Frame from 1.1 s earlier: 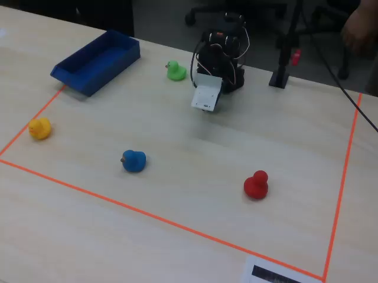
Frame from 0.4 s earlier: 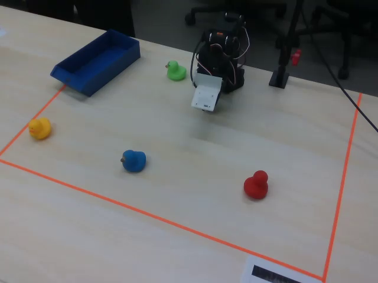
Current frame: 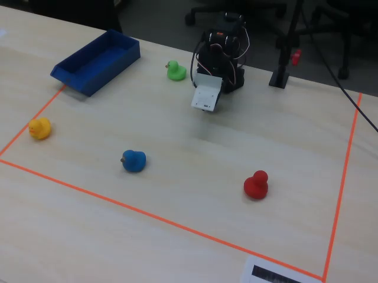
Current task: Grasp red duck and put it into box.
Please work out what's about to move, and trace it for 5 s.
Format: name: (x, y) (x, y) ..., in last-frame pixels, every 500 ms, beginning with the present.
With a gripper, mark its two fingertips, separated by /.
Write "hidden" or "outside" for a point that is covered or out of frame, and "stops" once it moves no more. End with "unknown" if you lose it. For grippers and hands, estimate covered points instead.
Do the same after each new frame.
red duck: (256, 185) (256, 185) (256, 185) (256, 185) (256, 185) (256, 185) (256, 185) (256, 185) (254, 185) (234, 179) (178, 137)
black robot gripper: (203, 110)/(206, 110) (201, 110)/(204, 110) (202, 110)/(205, 110) (203, 110)/(206, 111) (209, 123)/(227, 124) (243, 130)/(270, 123) (248, 154)/(277, 145) (241, 179)/(272, 172) (245, 184)/(267, 180) (229, 177)/(241, 178) (173, 133)/(182, 138)

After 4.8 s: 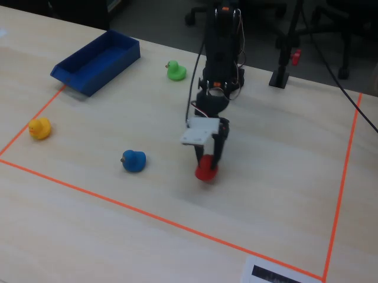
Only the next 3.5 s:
red duck: (206, 169) (136, 89) (90, 35) (95, 48) (98, 65) stops
black robot gripper: (200, 166)/(212, 169) (132, 84)/(138, 91) (86, 32)/(87, 37) (90, 47)/(92, 52) (85, 57)/(90, 60) (132, 74)/(136, 77) (173, 93)/(178, 95) (200, 110)/(206, 110)

